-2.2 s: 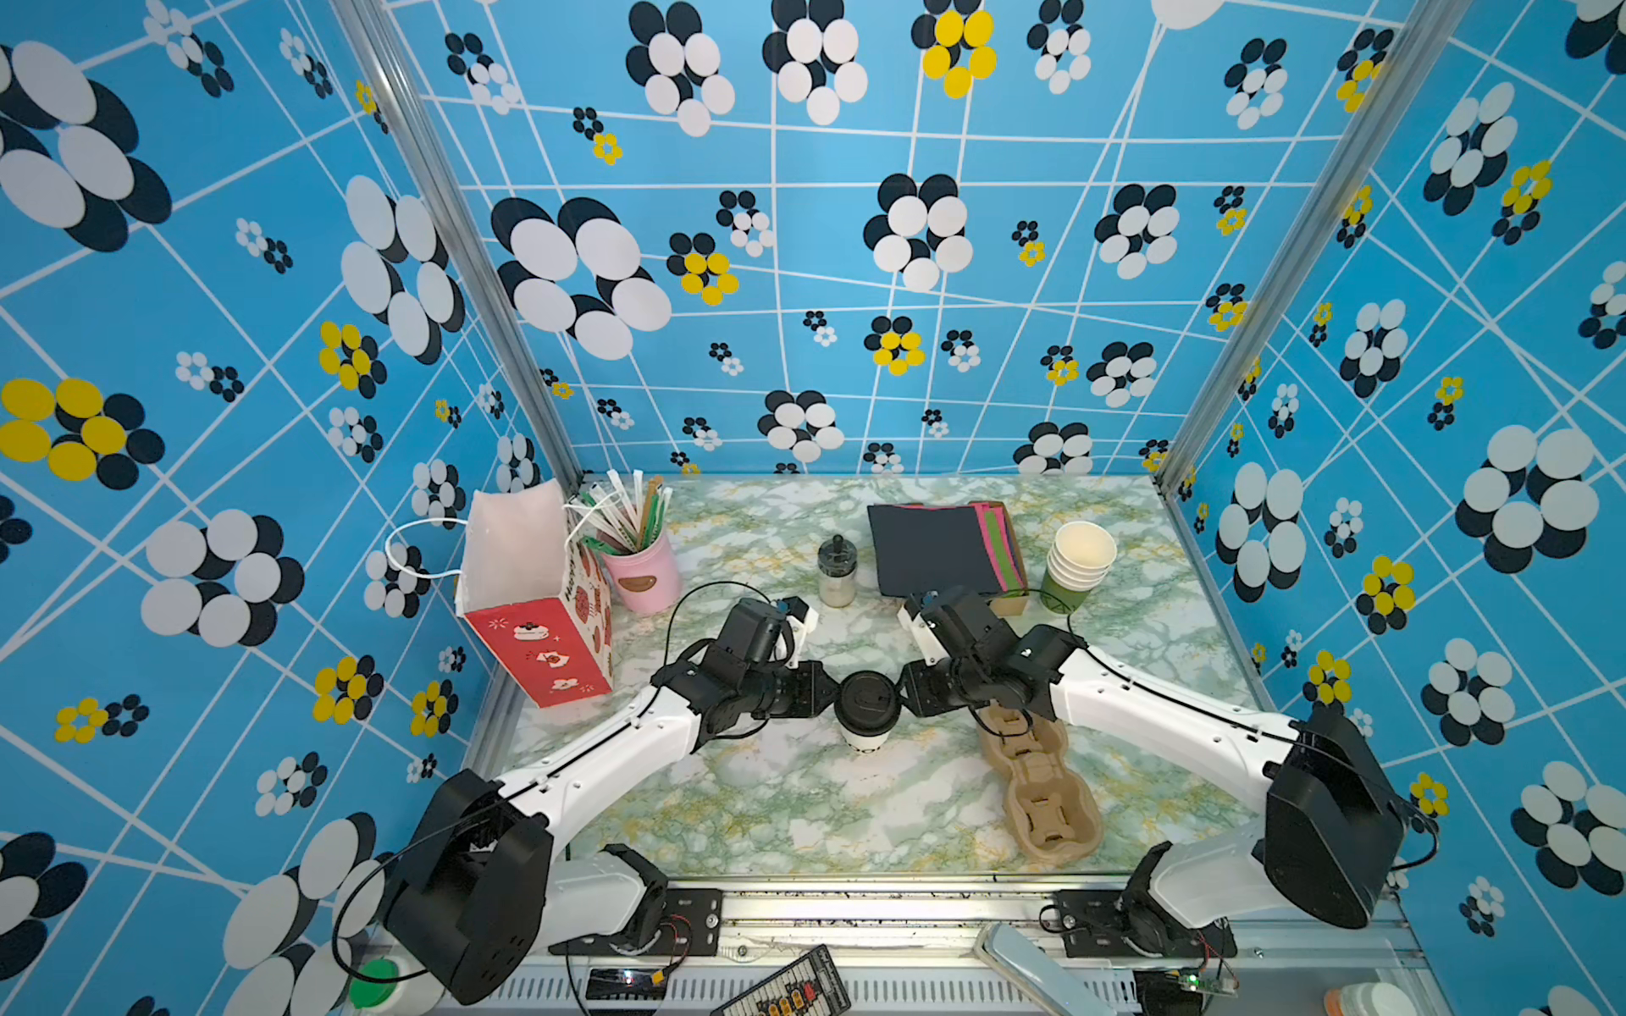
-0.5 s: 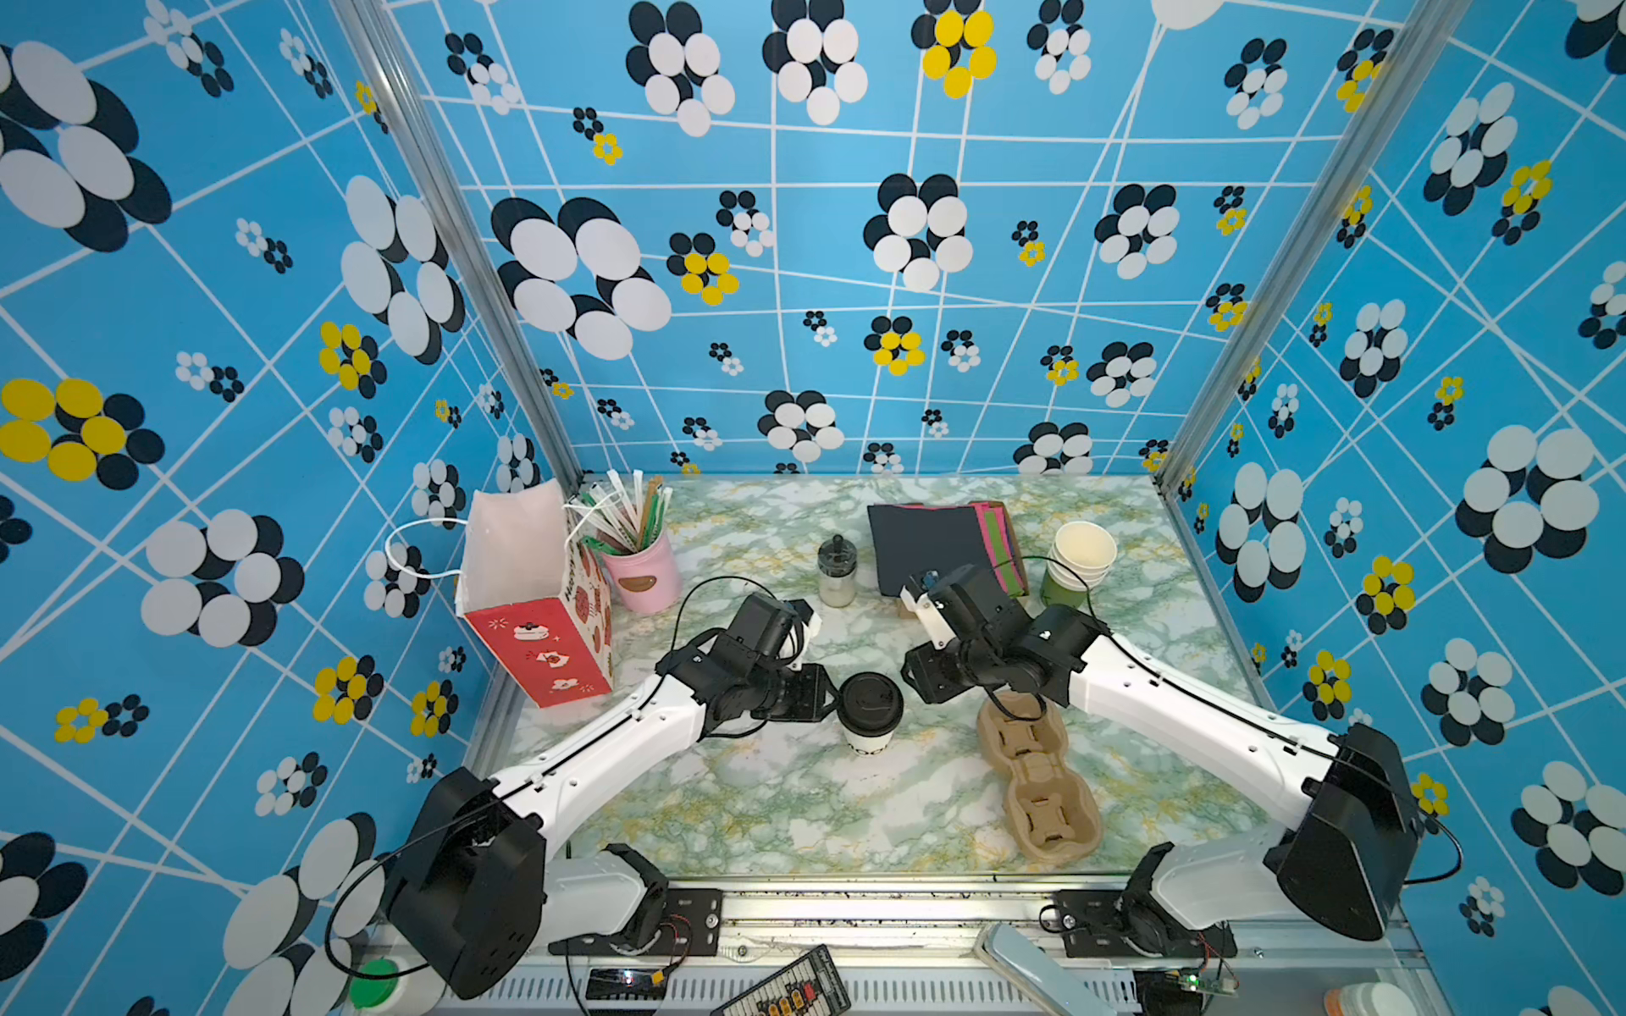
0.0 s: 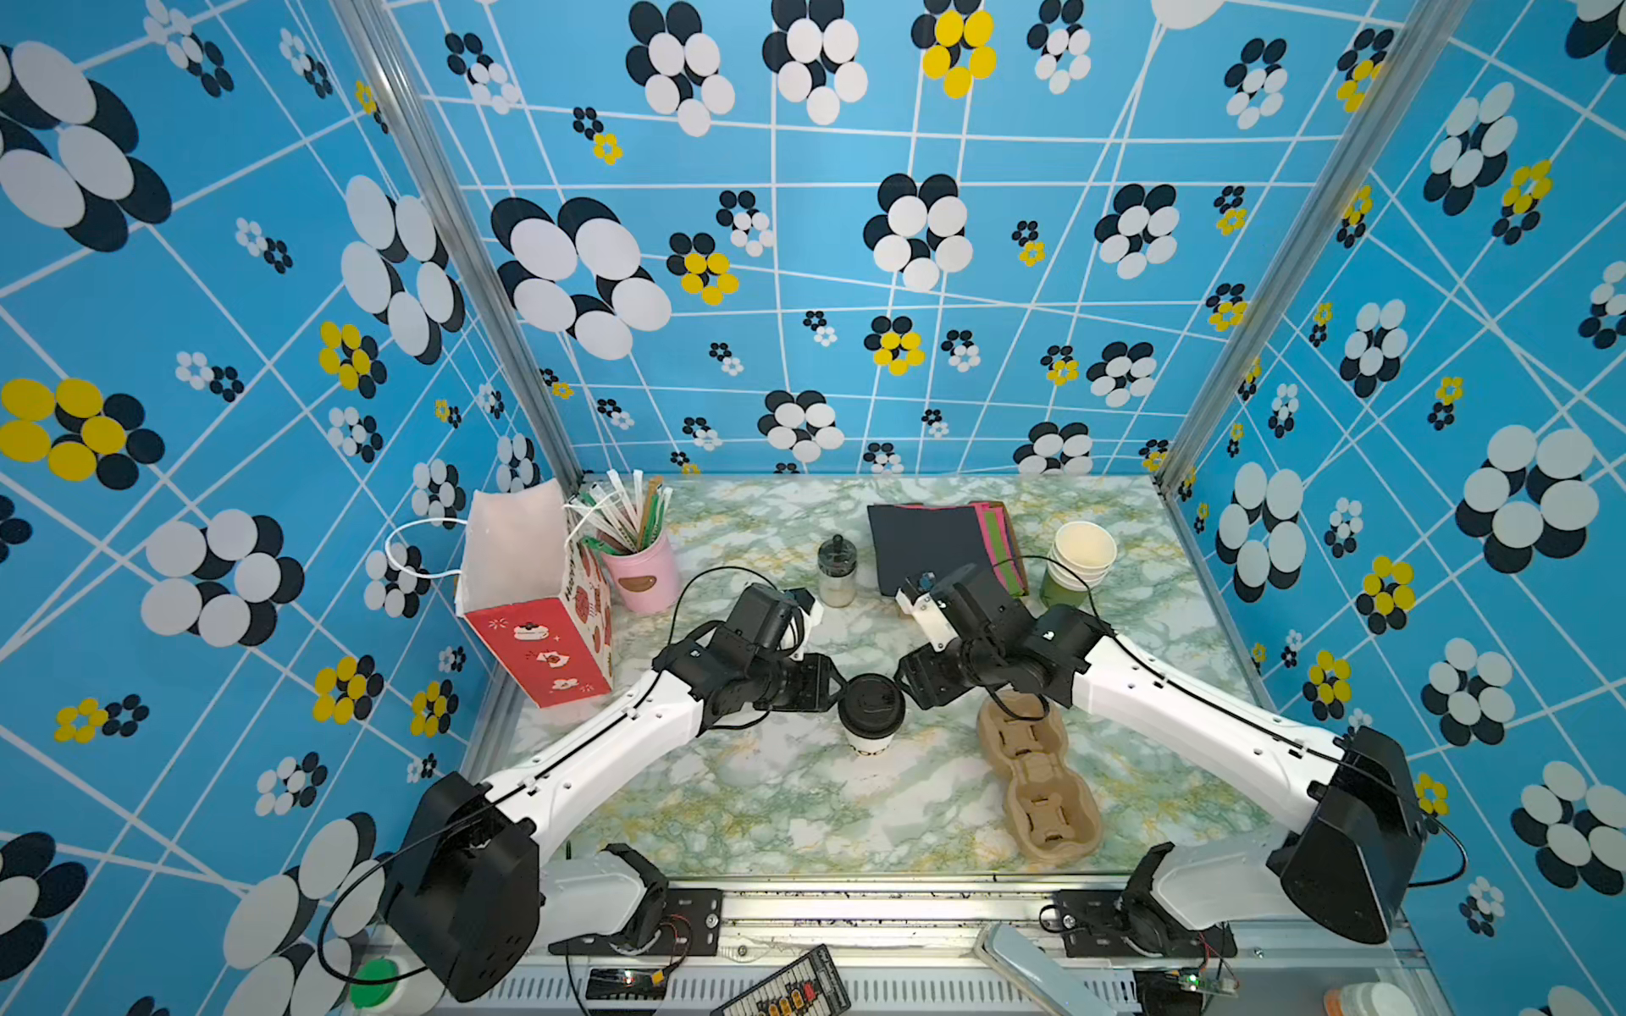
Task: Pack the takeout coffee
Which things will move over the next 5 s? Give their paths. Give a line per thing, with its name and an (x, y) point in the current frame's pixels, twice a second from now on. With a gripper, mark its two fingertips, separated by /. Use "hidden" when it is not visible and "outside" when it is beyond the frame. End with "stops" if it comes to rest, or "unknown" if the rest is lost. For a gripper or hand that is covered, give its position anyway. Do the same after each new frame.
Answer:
white coffee cup with black lid: (869, 711) (869, 711) (869, 711) (869, 711) (871, 706) (877, 652) (878, 628) stops
robot's left gripper: (829, 684)/(851, 684) (769, 661)/(816, 660) (751, 676)/(808, 674) (751, 678)/(807, 675) (750, 682)/(807, 680) (750, 685)/(806, 682) (748, 685)/(805, 682) (747, 682)/(803, 679) (744, 684)/(801, 681) (689, 607)/(762, 615) (551, 579)/(632, 574)
robot's right gripper: (897, 681)/(934, 660) (865, 713)/(910, 668) (854, 724)/(897, 676) (857, 719)/(889, 681) (861, 711)/(891, 678) (870, 641)/(903, 618) (864, 617)/(899, 597) (861, 616)/(900, 592) (858, 615)/(901, 589) (885, 604)/(938, 571) (920, 641)/(976, 610)

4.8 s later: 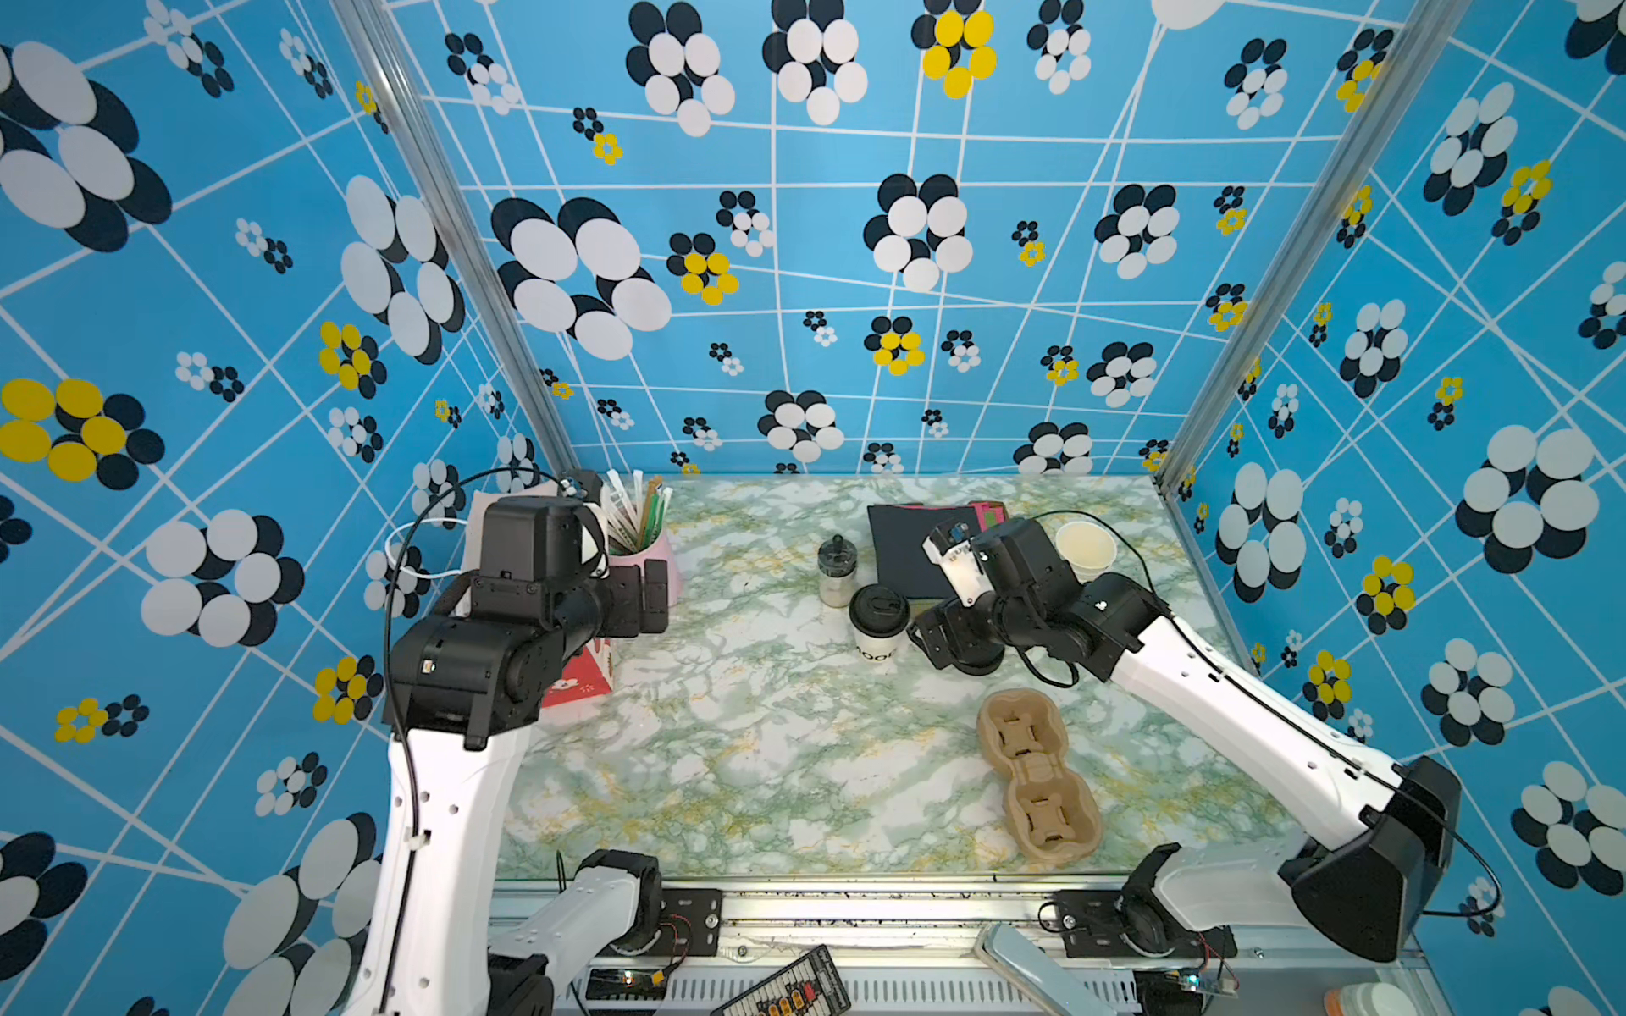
red and white paper bag: (539, 599) (539, 599) (539, 599) (540, 614) (578, 648) (662, 668) (701, 656) (711, 655) (711, 654) (707, 652) (688, 649)
robot's left gripper: (579, 576)/(667, 579) (544, 577)/(604, 571) (557, 564)/(576, 561) (549, 567)/(549, 566) (600, 597)/(601, 596) (685, 632)/(686, 632) (708, 607)/(735, 602) (674, 536)/(744, 543) (662, 540)/(713, 560) (666, 546)/(693, 557) (661, 531)/(691, 545)
robot's right gripper: (910, 632)/(966, 600) (928, 659)/(984, 630) (927, 667)/(983, 639) (925, 666)/(981, 639) (926, 669)/(981, 642) (931, 670)/(987, 641) (932, 673)/(987, 644) (935, 678)/(989, 648) stops

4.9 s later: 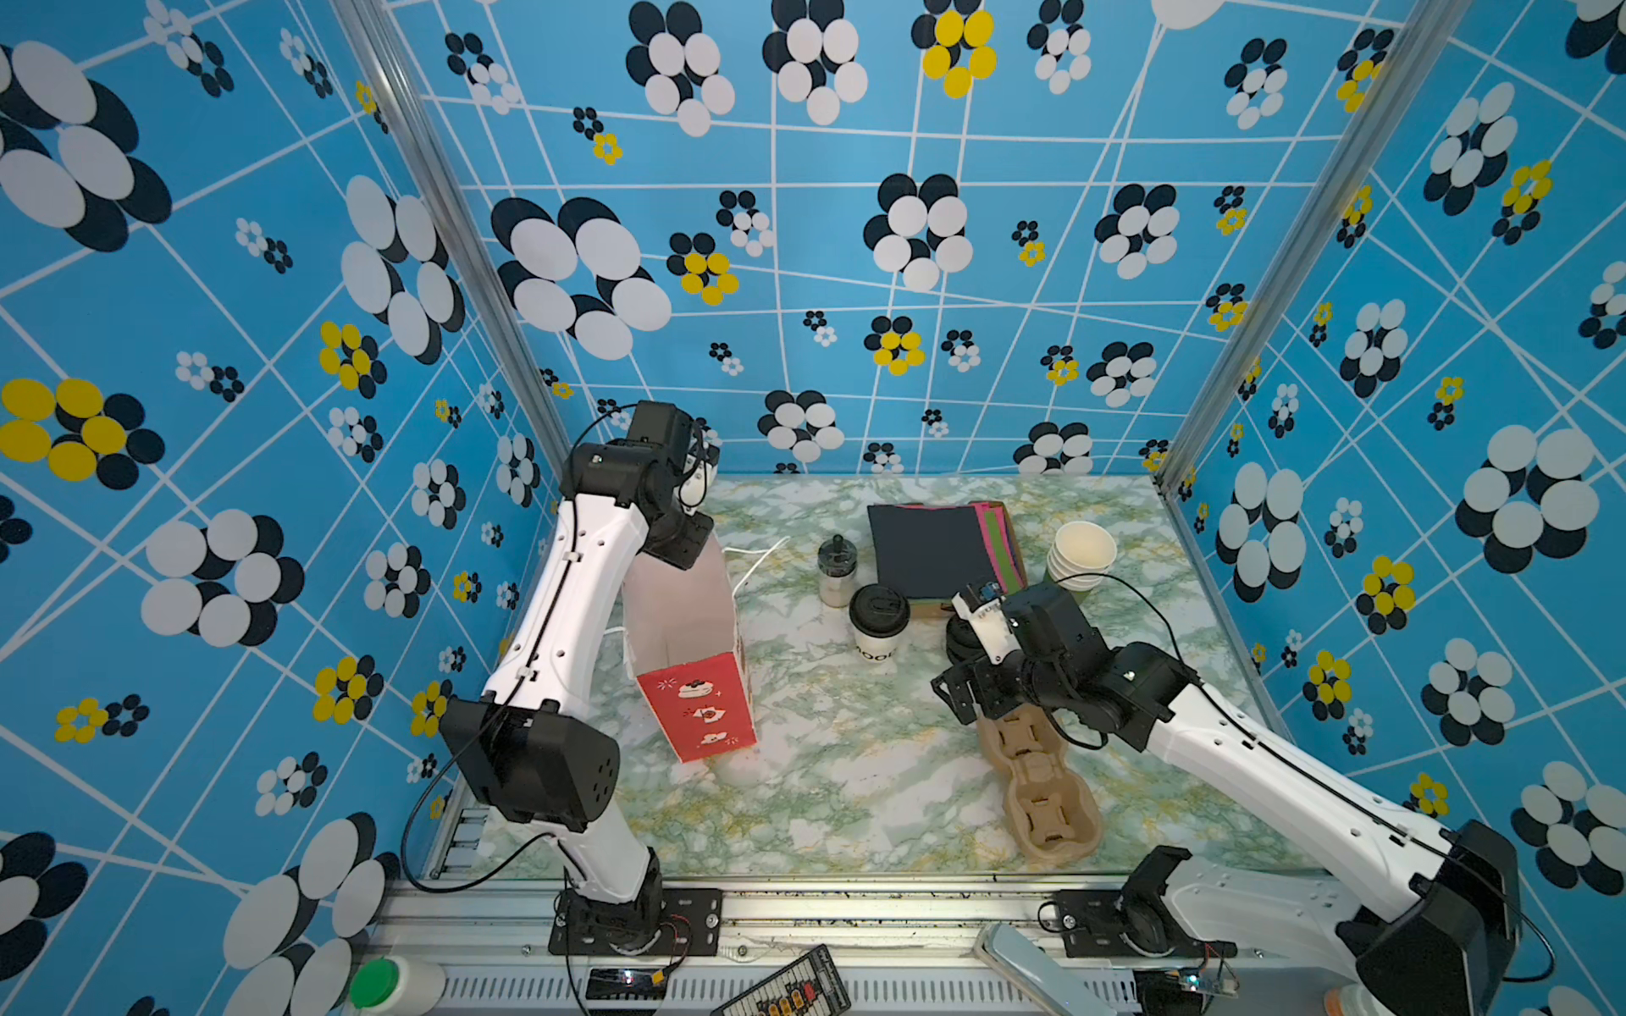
red and white paper bag: (688, 650) (686, 645) (688, 645) (694, 643) (748, 641) (803, 640) (803, 638) (802, 637) (799, 633) (803, 631) (801, 649)
robot's left gripper: (663, 538)/(690, 550) (654, 519)/(688, 537) (667, 521)/(689, 535) (674, 526)/(674, 526) (713, 548)/(714, 548) (732, 586)/(733, 586) (719, 591)/(746, 592) (722, 586)/(725, 587) (723, 583)/(724, 584) (732, 579)/(733, 579) (738, 584)/(739, 584)
robot's right gripper: (935, 685)/(989, 655) (932, 689)/(986, 659) (930, 691)/(984, 661) (928, 694)/(981, 665) (927, 695)/(980, 666) (922, 699)/(973, 669) (921, 699)/(971, 669) (914, 672)/(966, 642) (910, 589)/(967, 568) (877, 581)/(928, 560) (859, 625)/(903, 599)

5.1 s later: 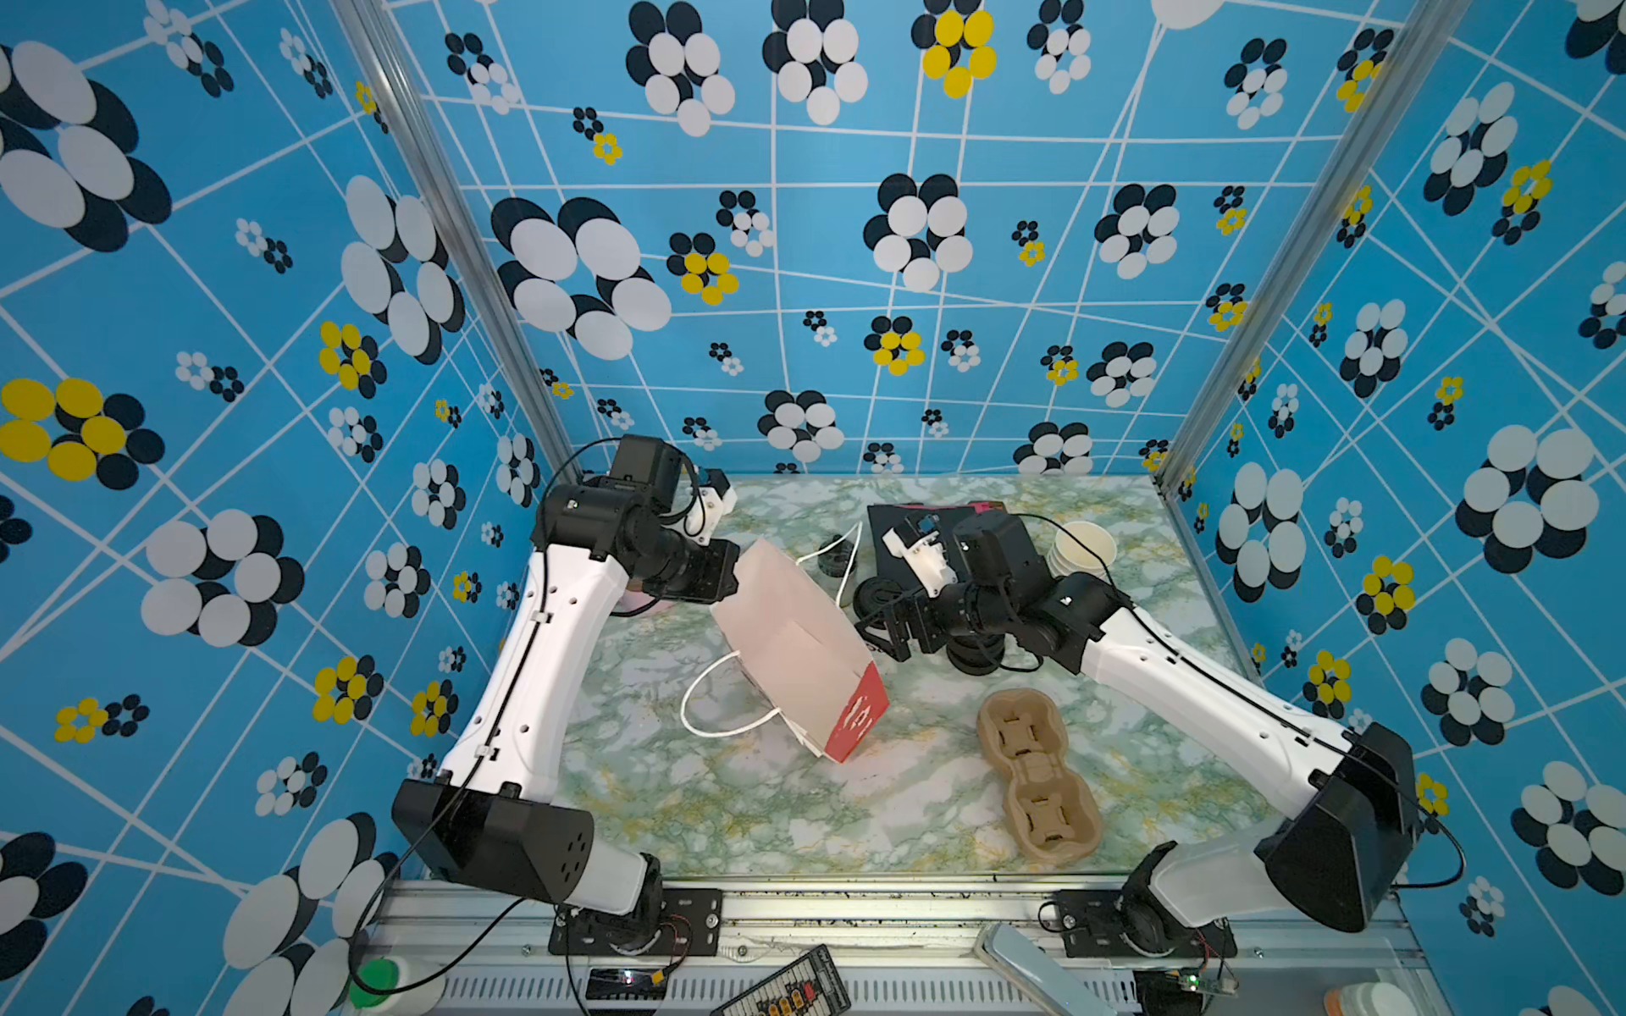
brown cardboard cup carrier: (1037, 772) (1037, 772) (1037, 772) (1037, 772) (1037, 772) (1037, 772) (1038, 769) (1039, 767) (1034, 717) (993, 631) (906, 575)
robot's left gripper: (738, 585)/(739, 585) (739, 614)/(743, 614) (734, 612)/(749, 612) (716, 612)/(746, 613) stops
robot's right gripper: (857, 629)/(901, 602) (886, 633)/(936, 604) (970, 674)/(1031, 652) (1019, 745)/(1071, 735) (1027, 763)/(1066, 755) (1025, 778)/(1059, 770) (1028, 777)/(1050, 772) (1030, 769)/(1051, 765) (1027, 728)/(1047, 723) (1000, 643)/(1018, 635) (897, 577)/(912, 563)

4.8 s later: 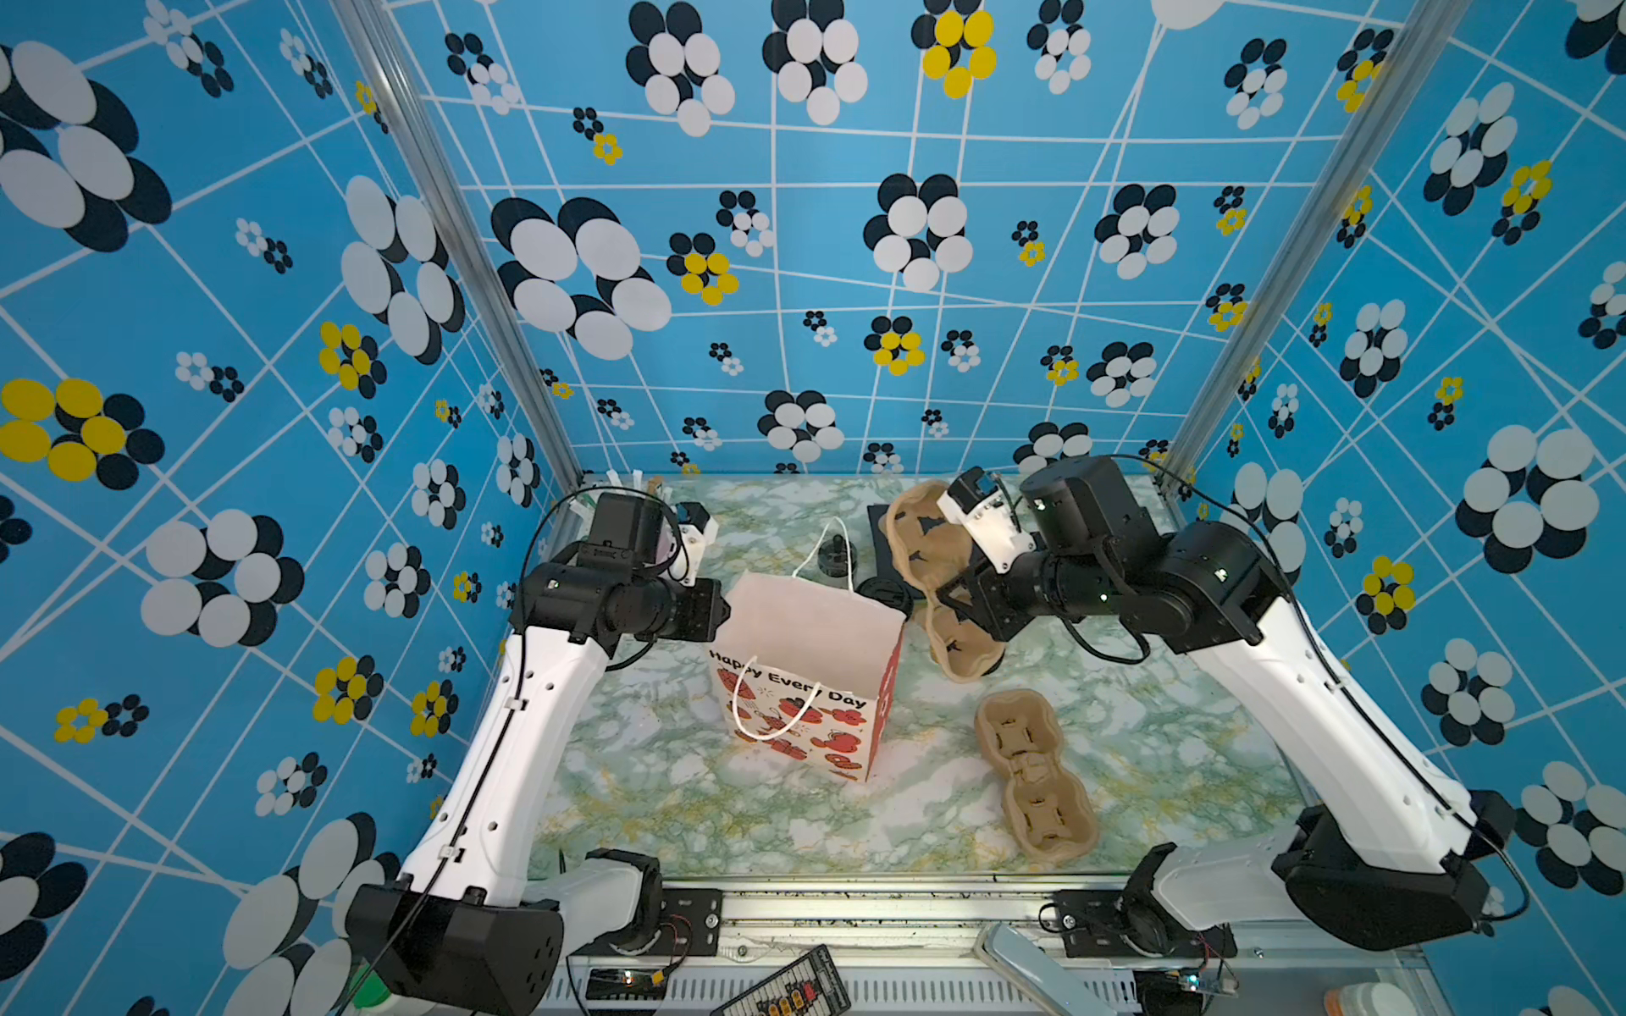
brown cardboard cup carrier: (943, 579) (850, 568) (807, 577) (797, 598) (787, 619) (785, 636) (789, 650) (793, 669) (797, 691) hidden hidden
robot's right gripper: (941, 596)/(957, 584) (843, 568)/(856, 552) (797, 596)/(809, 580) (793, 613)/(804, 597) (804, 639)/(814, 621) (804, 662)/(813, 644) (803, 673)/(811, 657) (802, 694)/(809, 678) (803, 712)/(811, 696) (800, 718)/(810, 696) (784, 701)/(803, 664)

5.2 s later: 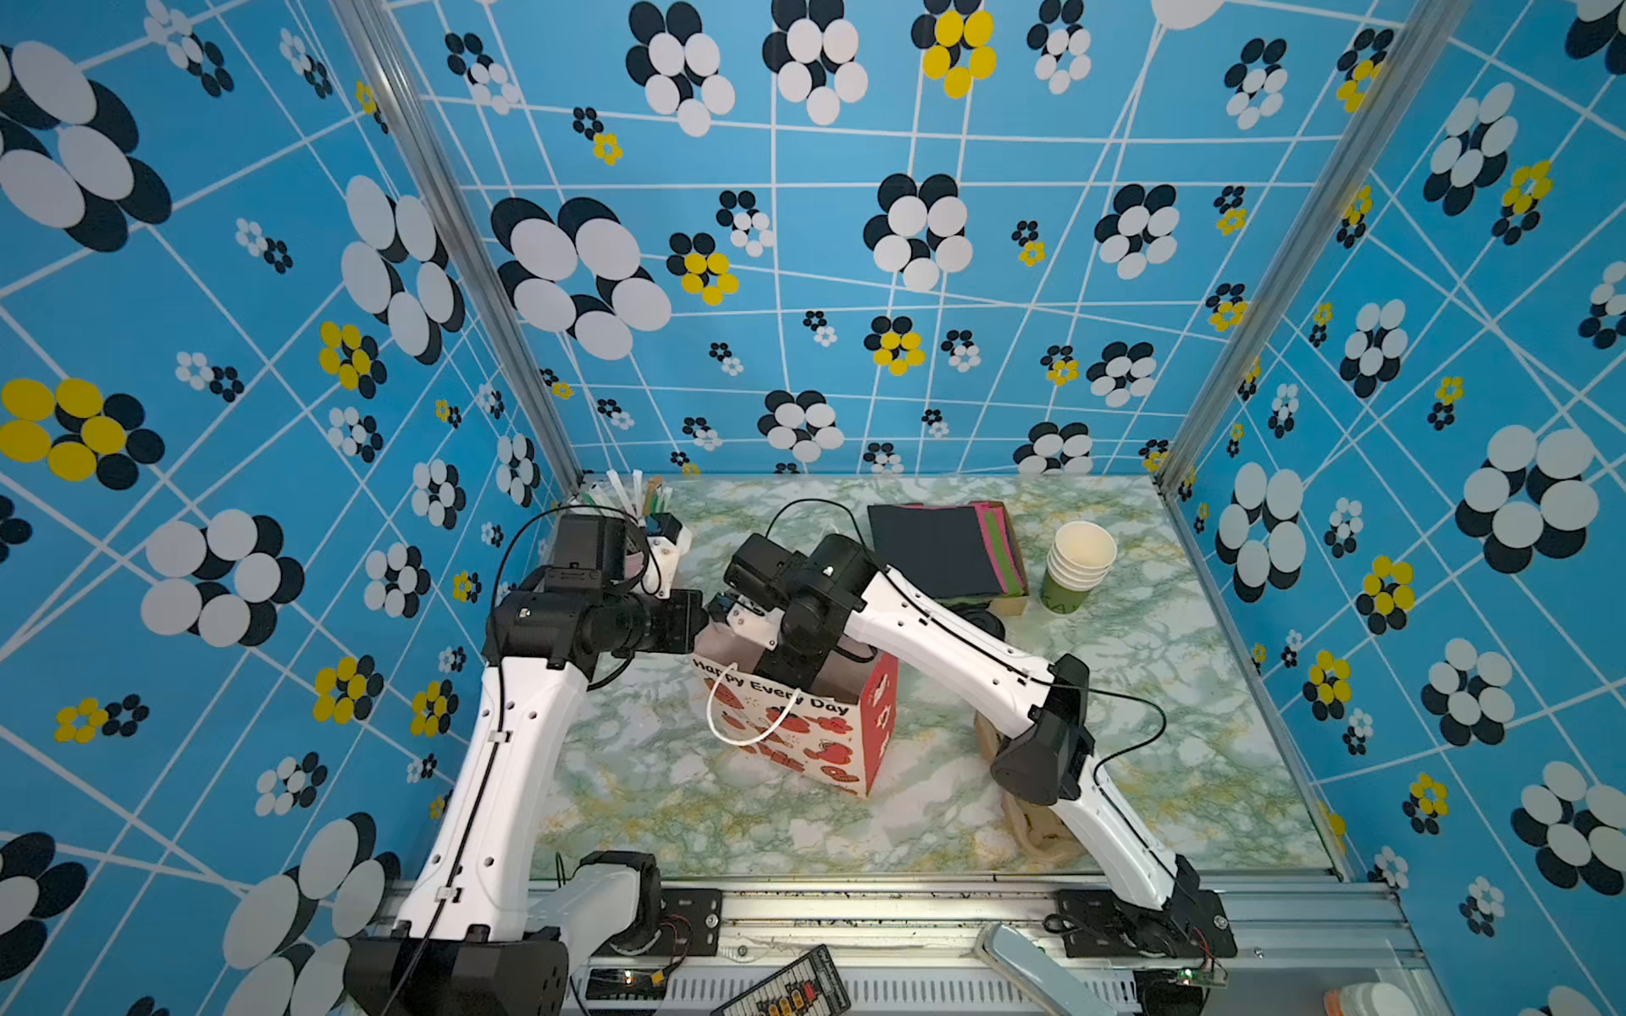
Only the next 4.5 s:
red and white paper bag: (803, 688) (801, 693) (798, 700) (779, 705) (760, 709) stops
robot's left gripper: (709, 616)/(709, 616) (707, 624)/(707, 624) (701, 634)/(701, 634) (681, 640)/(681, 640) (666, 640)/(680, 640) (653, 637)/(690, 638) (645, 633)/(696, 635) (640, 630)/(703, 633) stops
robot's right gripper: (776, 696)/(799, 652) (762, 682)/(792, 631) (748, 641)/(786, 588) (778, 594)/(831, 529) (865, 579)/(926, 531) (874, 583)/(933, 549) (858, 595)/(913, 563) (856, 604)/(905, 576) stops

